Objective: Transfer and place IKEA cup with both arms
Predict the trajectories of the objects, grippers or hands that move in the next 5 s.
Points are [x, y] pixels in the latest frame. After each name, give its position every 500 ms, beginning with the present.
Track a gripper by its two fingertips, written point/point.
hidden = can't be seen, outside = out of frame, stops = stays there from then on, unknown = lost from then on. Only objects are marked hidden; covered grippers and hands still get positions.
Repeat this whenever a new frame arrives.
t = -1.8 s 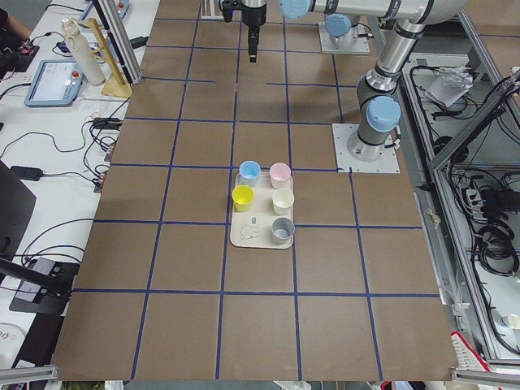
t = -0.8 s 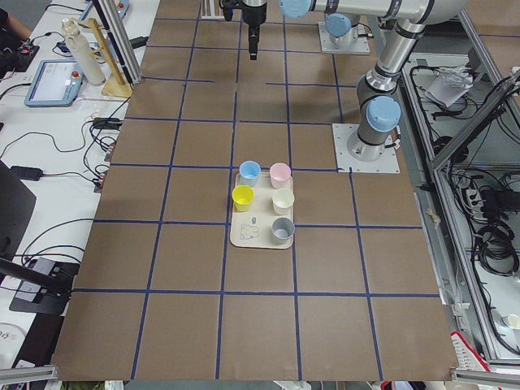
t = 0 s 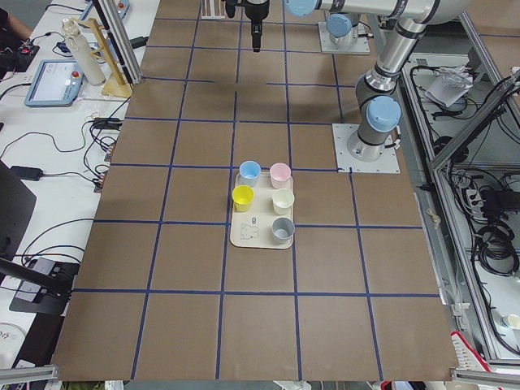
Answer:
light blue cup: hidden hidden [241, 11] [245, 10] [250, 9] [253, 8] [252, 8] stops
robot's left gripper: [257, 51]/[257, 30] [258, 42]/[254, 16] [260, 41]/[255, 14] [258, 45]/[251, 22] [252, 50]/[244, 28] [255, 48]/[246, 27] [262, 39]/[254, 17] [265, 34]/[259, 11] [265, 35]/[258, 13] [265, 32]/[258, 11] [264, 30]/[258, 12]
robot's right gripper: outside outside [239, 4]/outside [244, 4]/[247, 8] outside/[252, 9] outside/[255, 8] [247, 1]/[254, 14] [248, 1]/[255, 14] outside/[256, 13] [250, 1]/[258, 15] [251, 3]/[258, 16]

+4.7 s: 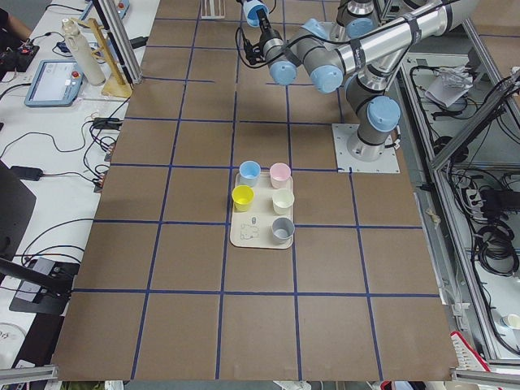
light blue cup: [254, 11] [255, 12] [255, 13] [256, 13] [257, 14] [258, 15] [262, 54] [267, 94] [272, 134] [263, 169] [255, 205]
robot's left gripper: [265, 31]/[259, 11] [263, 30]/[258, 13] [259, 22]/[258, 18] [259, 21]/[258, 17] [259, 19]/[259, 18] [261, 24]/[261, 23] [270, 58]/[270, 57] [278, 98]/[278, 97] [276, 133]/[275, 132] [261, 177]/[261, 176] [253, 221]/[253, 220]
robot's right gripper: [251, 2]/[258, 16] [251, 3]/[258, 17] [251, 4]/[258, 17] [250, 4]/[258, 19] outside/[255, 16] outside/[240, 5] outside outside outside outside outside

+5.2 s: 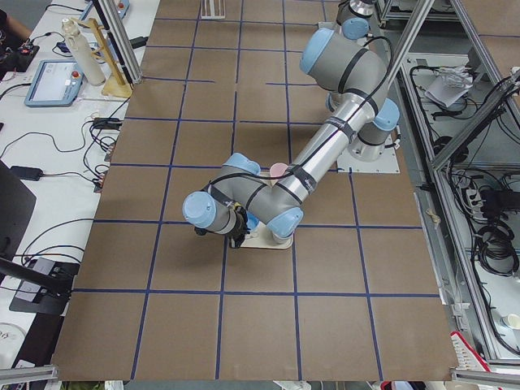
light blue cup: [250, 223] [247, 225] [243, 227] stops
robot's left gripper: [249, 230]/[249, 229] [244, 237]/[244, 236] [243, 239]/[243, 238] [242, 238]/[242, 237] [239, 246]/[242, 227] [235, 207]/[238, 184] [256, 130]/[251, 109] [271, 84]/[266, 69] [257, 75]/[254, 59] [244, 61]/[245, 45] [245, 65]/[246, 48]

